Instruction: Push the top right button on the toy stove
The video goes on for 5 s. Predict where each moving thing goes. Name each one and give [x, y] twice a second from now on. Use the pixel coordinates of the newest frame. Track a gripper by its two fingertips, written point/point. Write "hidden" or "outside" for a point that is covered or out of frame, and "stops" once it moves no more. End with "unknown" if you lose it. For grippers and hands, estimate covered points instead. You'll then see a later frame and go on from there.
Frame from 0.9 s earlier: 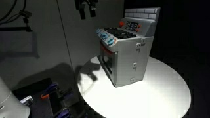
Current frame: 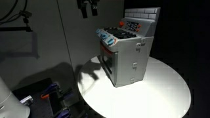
black robot gripper: [85, 18]/[95, 15] [96, 15]/[106, 13] [106, 13]/[115, 10] [106, 14]/[115, 11] [116, 16]/[123, 14] [124, 18]/[131, 17] [129, 20]/[136, 22] [132, 24]/[139, 26] [133, 25]/[140, 27] [135, 25]/[141, 28] [137, 27]/[143, 28]

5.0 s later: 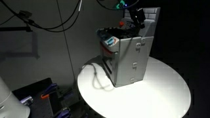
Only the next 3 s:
black robot gripper: [137, 27]/[143, 28] [139, 27]/[143, 29] [139, 28]/[144, 29] [139, 28]/[144, 29] [137, 27]/[142, 29] [130, 26]/[135, 27] [120, 24]/[125, 25]

